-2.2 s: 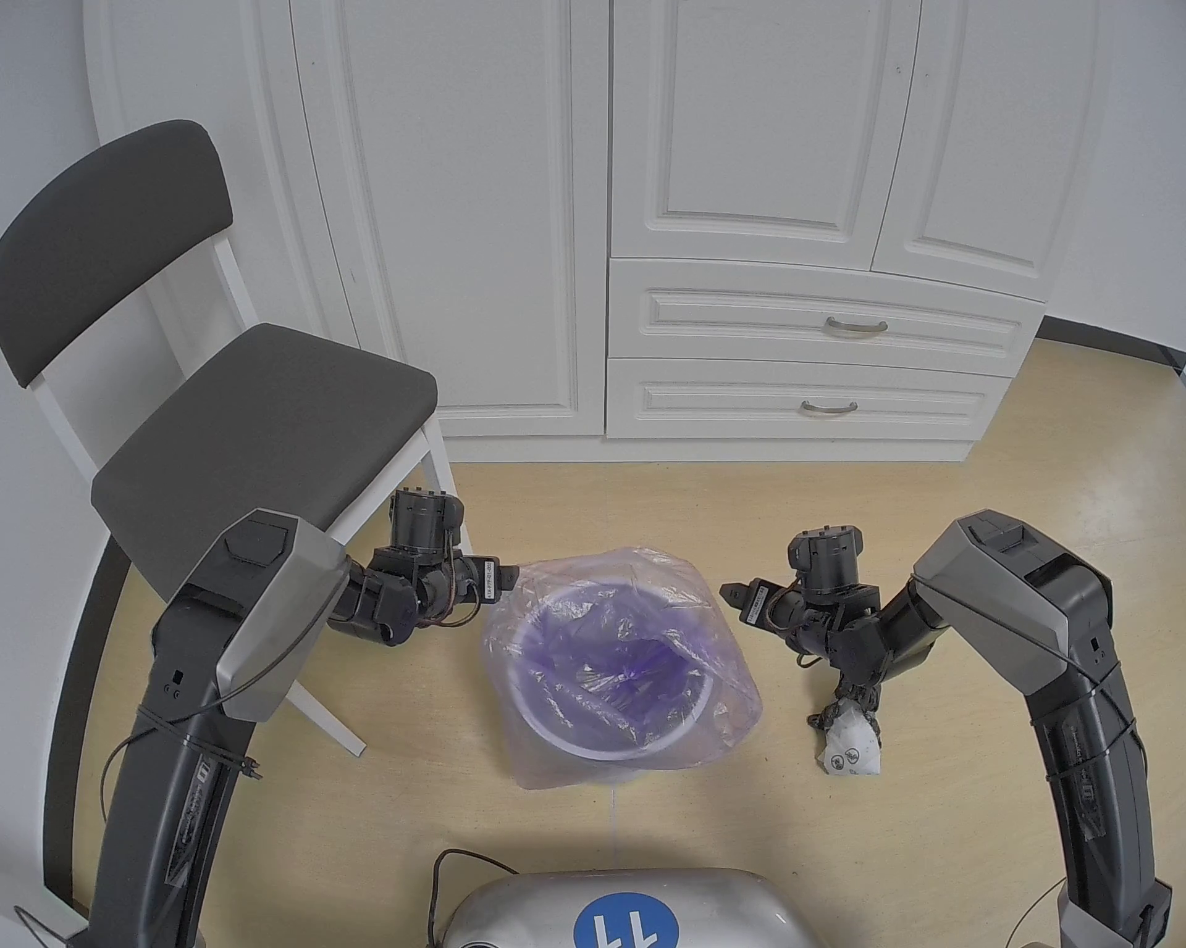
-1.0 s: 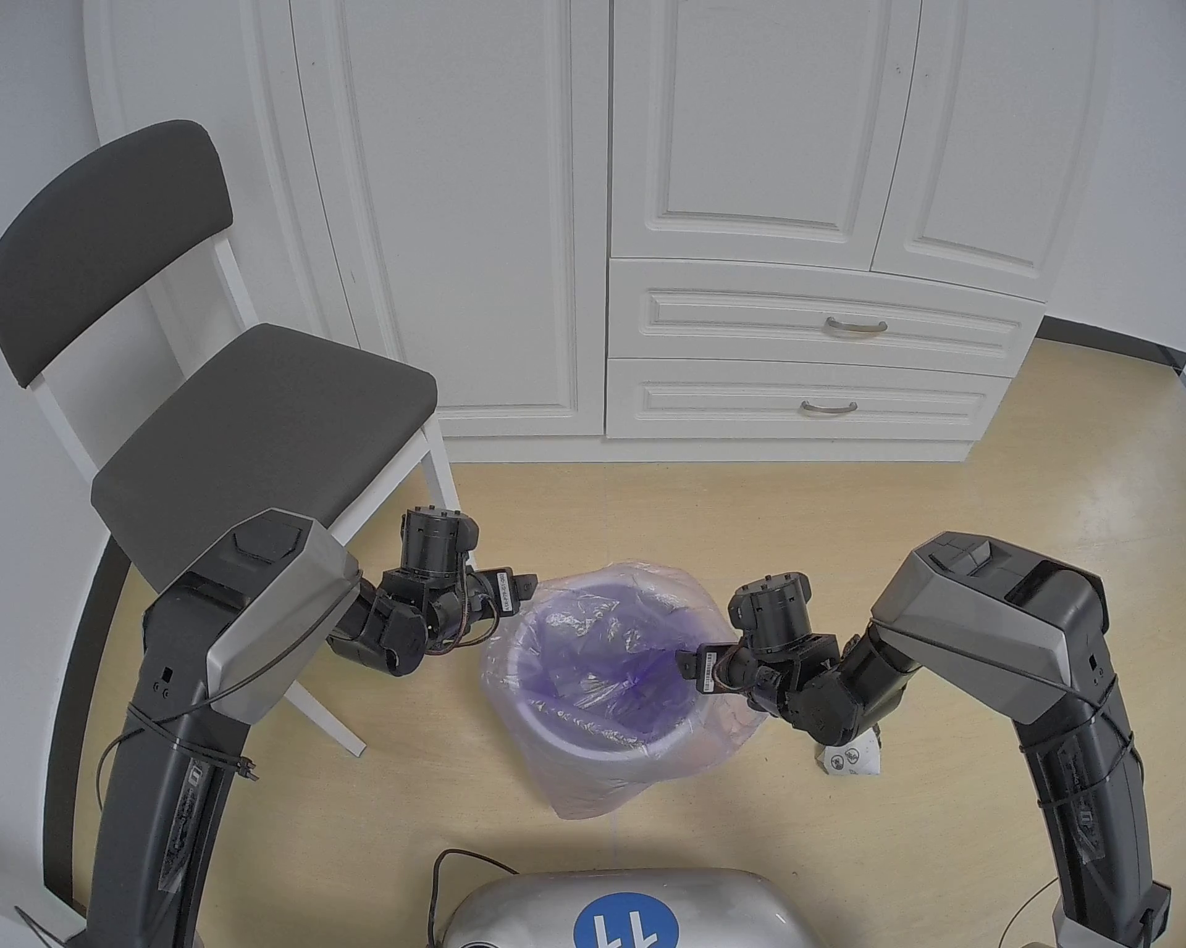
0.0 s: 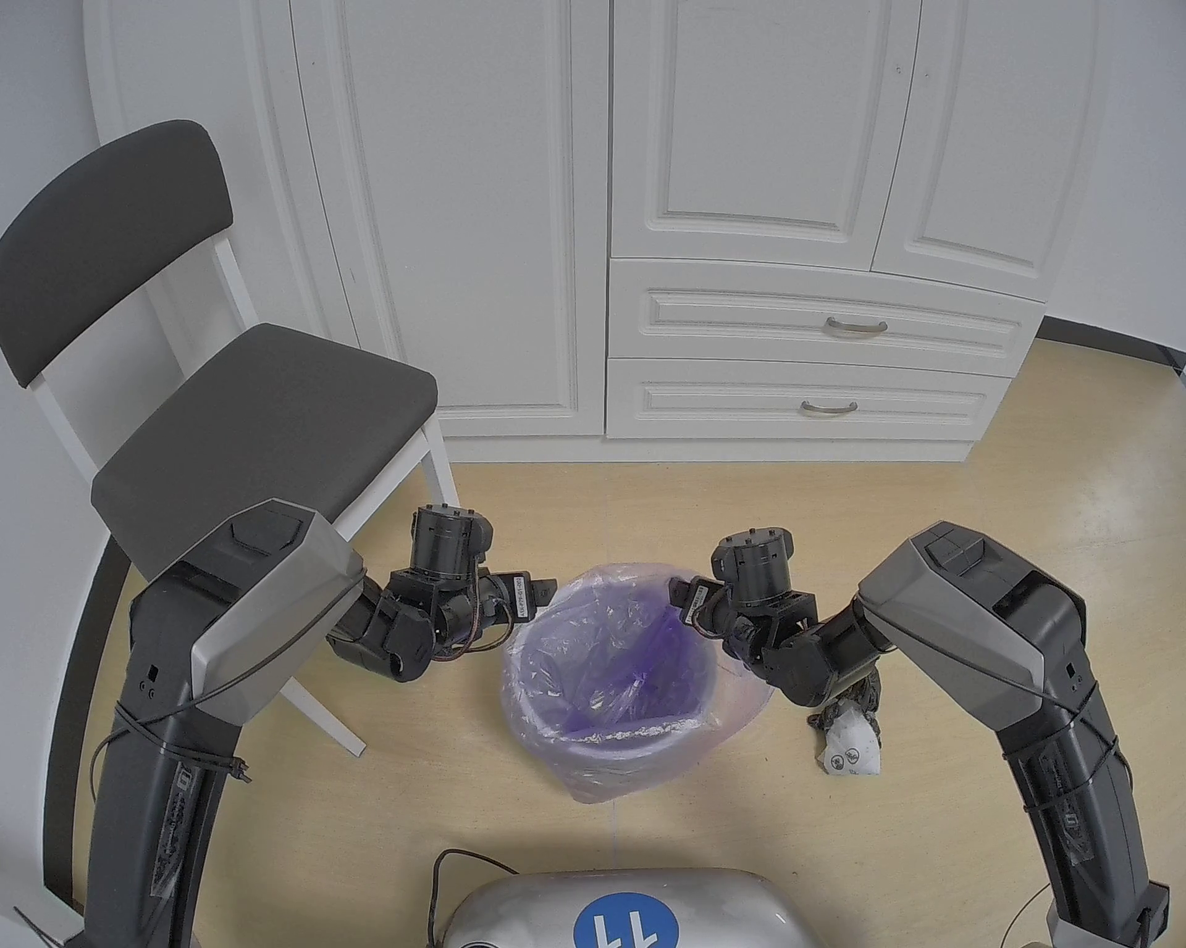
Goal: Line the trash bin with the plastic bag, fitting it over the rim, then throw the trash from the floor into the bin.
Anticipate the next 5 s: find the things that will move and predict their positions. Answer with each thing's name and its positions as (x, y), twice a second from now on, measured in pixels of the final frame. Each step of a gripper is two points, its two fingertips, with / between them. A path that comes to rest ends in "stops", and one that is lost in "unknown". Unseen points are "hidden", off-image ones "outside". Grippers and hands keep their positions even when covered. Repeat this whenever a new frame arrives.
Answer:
robot's left gripper: (476, 587)/(551, 582) (458, 601)/(525, 606) (442, 621)/(506, 636) (445, 640)/(507, 655) (443, 651)/(506, 665) (443, 644)/(504, 662) (437, 650)/(496, 672) (436, 644)/(496, 667) (410, 626)/(474, 648) (479, 588)/(545, 624) (515, 591)/(571, 641)
robot's right gripper: (679, 582)/(750, 603) (662, 570)/(729, 599) (686, 606)/(759, 617) (730, 609)/(801, 616) (726, 622)/(794, 629) (728, 617)/(793, 628) (720, 656)/(783, 657) (720, 670)/(783, 672) (736, 638)/(801, 641) (727, 617)/(792, 621) (730, 612)/(794, 616)

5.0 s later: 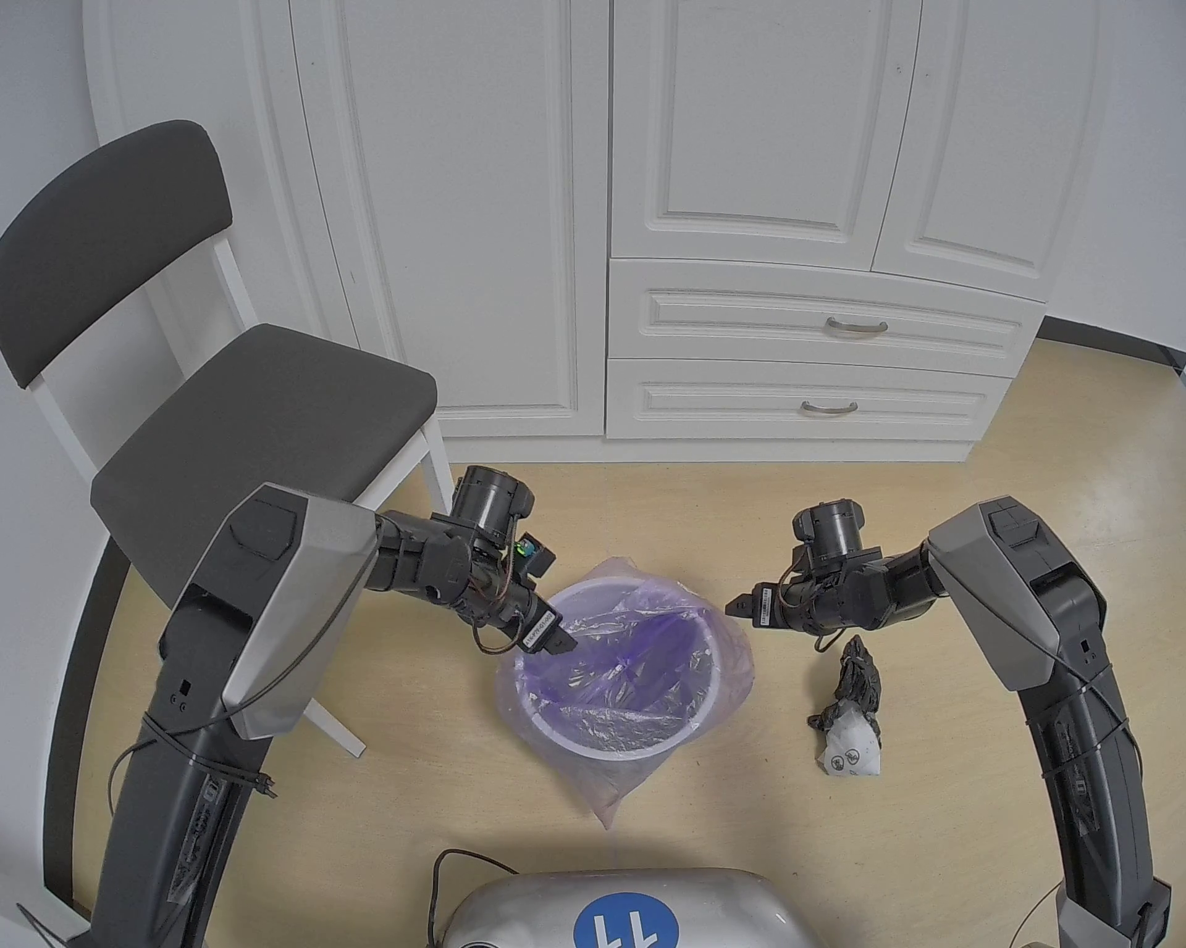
round white trash bin: (615, 676) (615, 676) (615, 676) (614, 677) (610, 685) (612, 694) (618, 700) stops
robot's left gripper: (515, 591)/(571, 641) (518, 581)/(575, 626) (524, 551)/(590, 584) (508, 542)/(574, 570) (501, 553)/(567, 578) (493, 572)/(557, 596) (502, 567)/(568, 580) (489, 574)/(559, 587) (472, 606)/(538, 618) (475, 578)/(542, 585) (468, 587)/(534, 596)
robot's right gripper: (730, 612)/(794, 616) (731, 610)/(795, 615) (729, 609)/(793, 614) (715, 614)/(779, 618) (707, 641)/(772, 642) (716, 658)/(779, 651) (725, 622)/(788, 621) (725, 625)/(787, 624) (721, 636)/(783, 634) stops

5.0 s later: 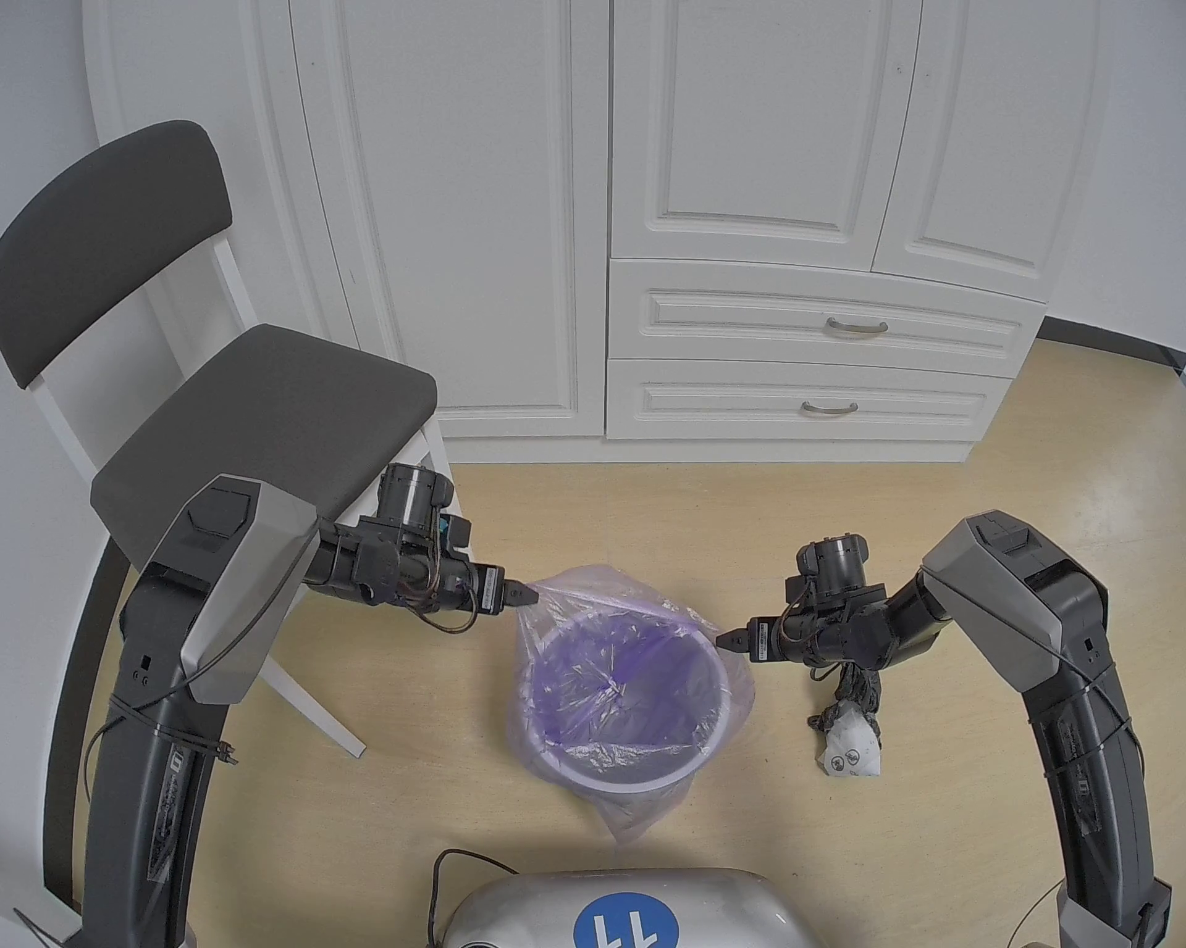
robot's left gripper: (468, 587)/(534, 596) (479, 601)/(541, 617) (470, 583)/(530, 591) (472, 607)/(531, 616) (473, 622)/(534, 630) (456, 623)/(518, 631) (425, 599)/(493, 608) (458, 604)/(528, 617) (488, 610)/(555, 627) (484, 613)/(551, 623) (473, 617)/(544, 628)
robot's right gripper: (721, 643)/(783, 640) (721, 646)/(783, 643) (721, 649)/(782, 645) (723, 648)/(785, 645) (723, 647)/(784, 644) (719, 653)/(780, 651) (720, 669)/(781, 667) (722, 674)/(783, 673) stops

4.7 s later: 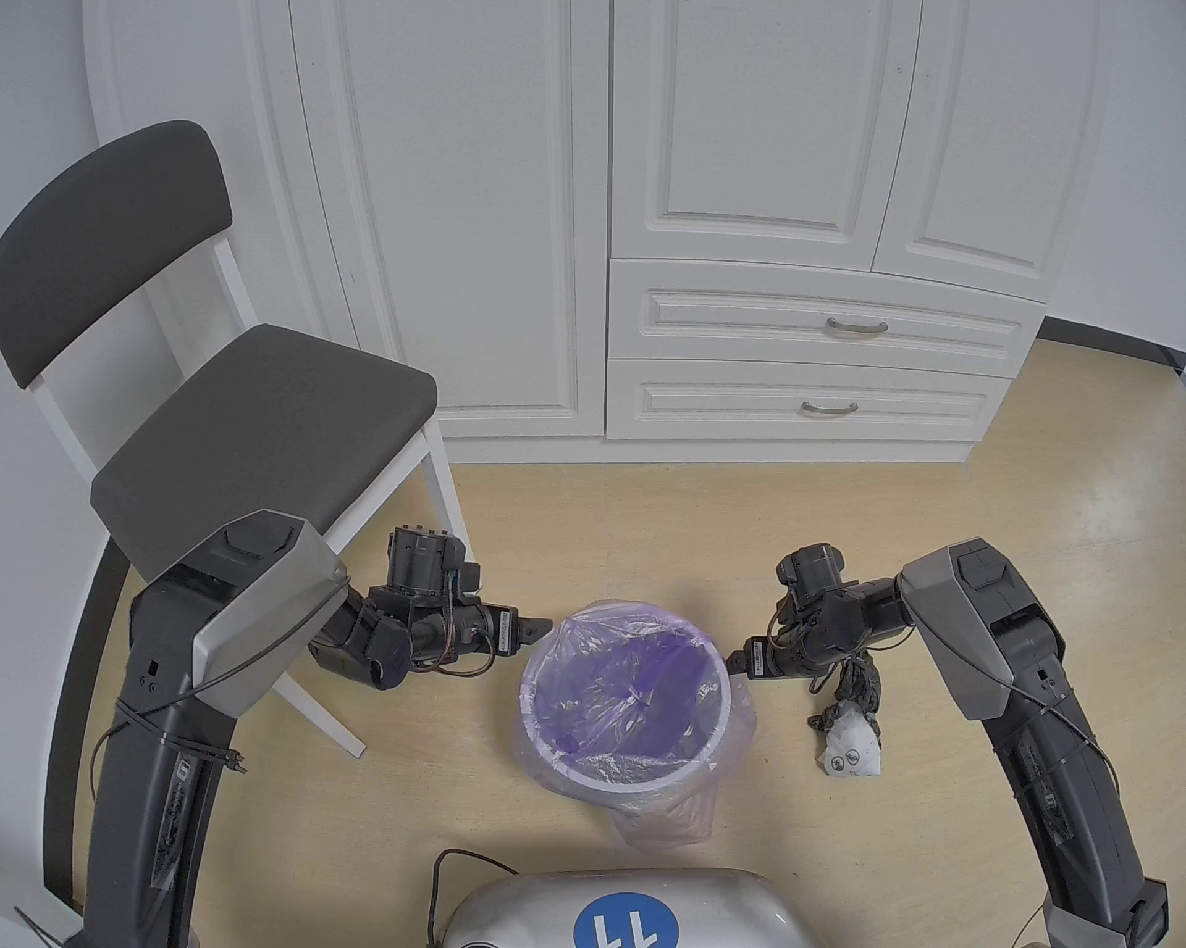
robot's left gripper: (481, 613)/(549, 623) (482, 647)/(554, 661) (469, 651)/(532, 680) (494, 661)/(554, 693) (487, 641)/(547, 677) (514, 591)/(575, 628) (517, 620)/(578, 656) (490, 661)/(554, 698) (461, 666)/(520, 708) (445, 676)/(503, 715) (454, 663)/(512, 699)
robot's right gripper: (726, 673)/(788, 671) (733, 669)/(796, 668) (753, 682)/(813, 676) (761, 674)/(820, 669) (761, 672)/(820, 667) (775, 650)/(829, 651) stops

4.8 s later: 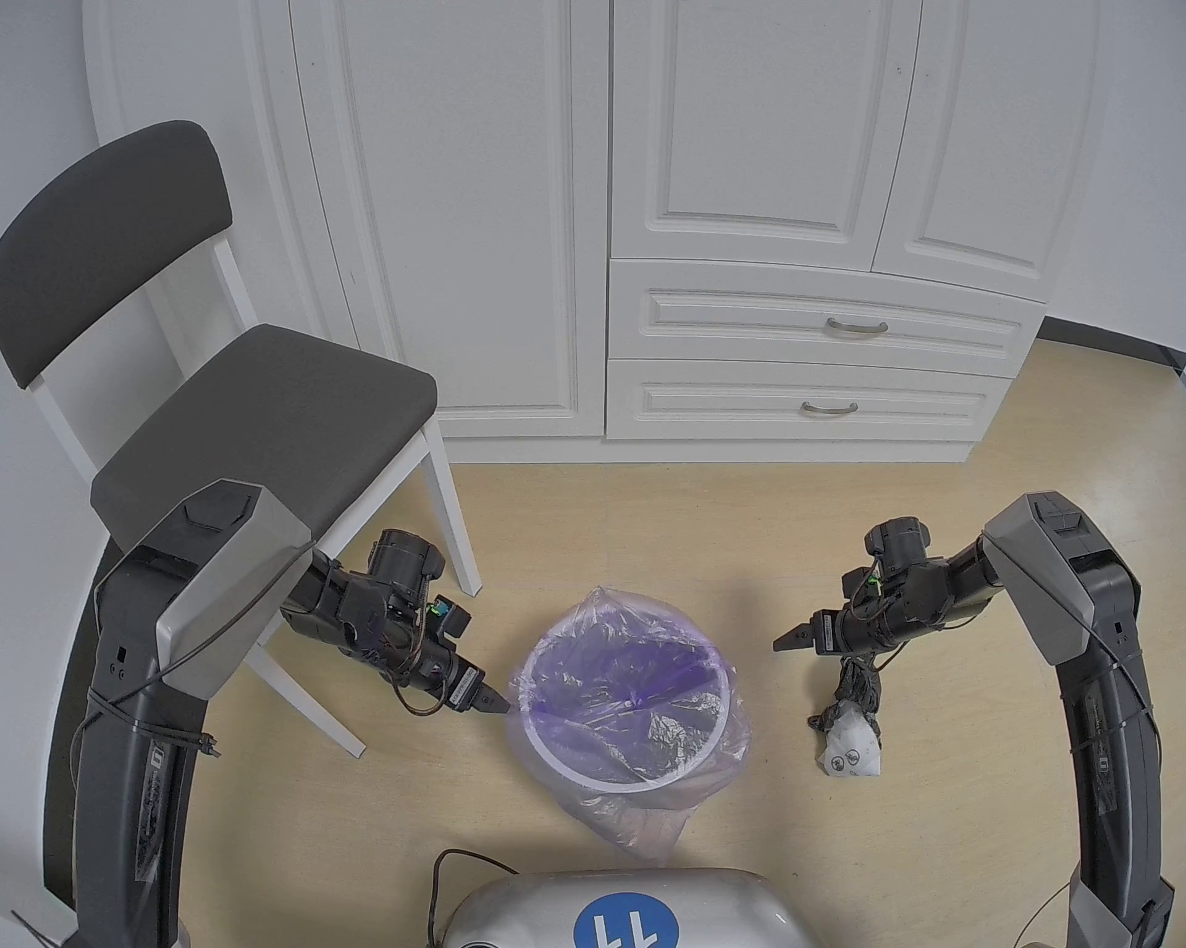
robot's left gripper: (448, 668)/(506, 705) (466, 638)/(524, 672) (471, 607)/(533, 630) (449, 648)/(514, 674) (411, 655)/(480, 685) (397, 645)/(472, 673) (394, 653)/(469, 682) (399, 648)/(475, 676) (405, 656)/(483, 683) (416, 666)/(493, 694) (418, 668)/(496, 696)
robot's right gripper: (777, 648)/(831, 650) (779, 648)/(832, 650) (777, 649)/(831, 650) (770, 640)/(825, 638) (666, 668)/(729, 637) (607, 688)/(661, 652) (607, 711)/(658, 676) (634, 717)/(636, 715) (642, 769)/(644, 767) (643, 792)/(645, 789) (638, 821)/(666, 779)

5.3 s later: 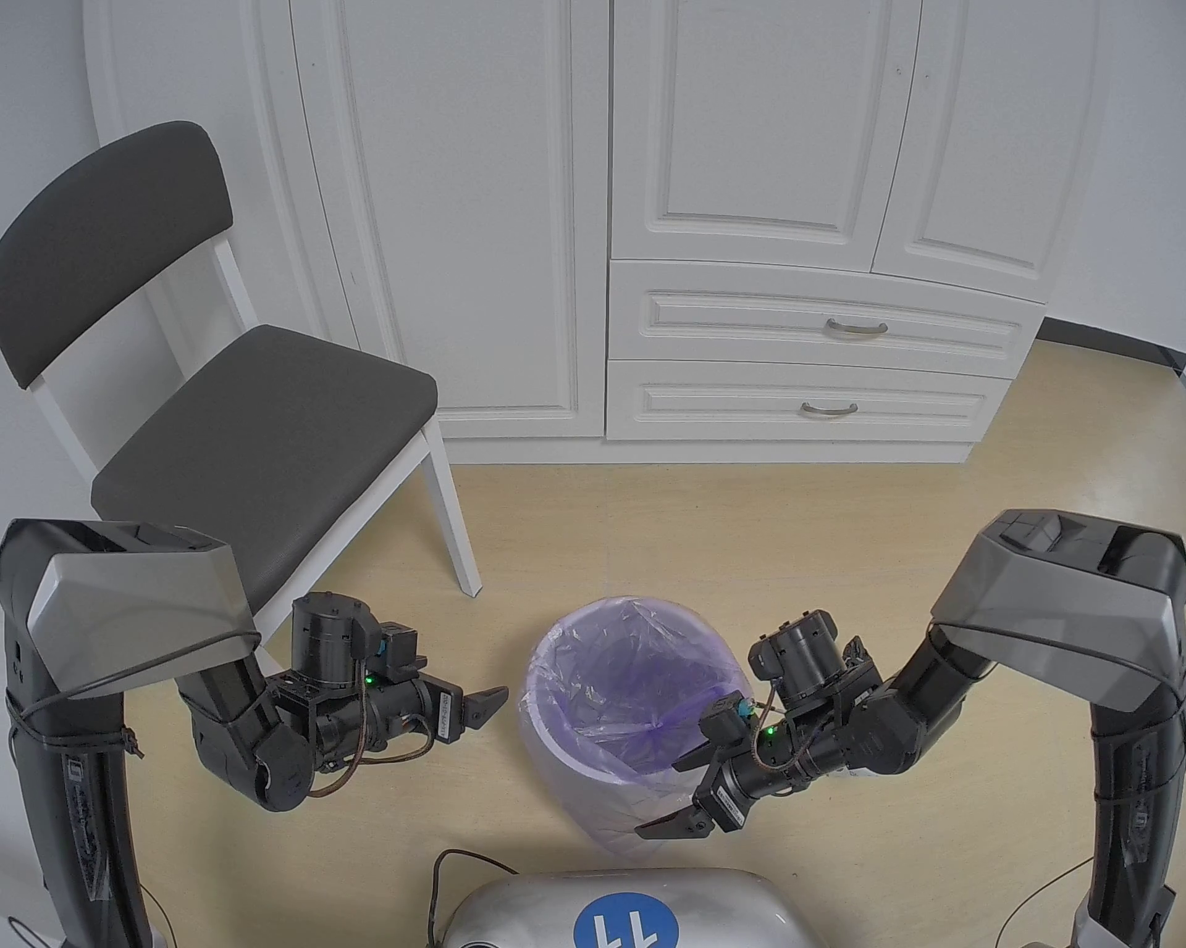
robot's left gripper: (426, 662)/(503, 690) (465, 631)/(542, 657) (490, 606)/(562, 639) (523, 597)/(588, 638) (555, 594)/(617, 636) (558, 583)/(621, 622) (521, 571)/(589, 604) (486, 603)/(557, 633) (466, 631)/(542, 662) (469, 656)/(546, 681) (456, 671)/(529, 689)
robot's right gripper: (642, 832)/(677, 769) (667, 729)/(715, 668) (693, 678)/(746, 631) (679, 641)/(738, 613) (666, 613)/(726, 593) (661, 592)/(720, 581) (667, 603)/(726, 593) (675, 595)/(731, 586) (685, 600)/(740, 592) (699, 593)/(754, 595) (785, 618)/(840, 630)

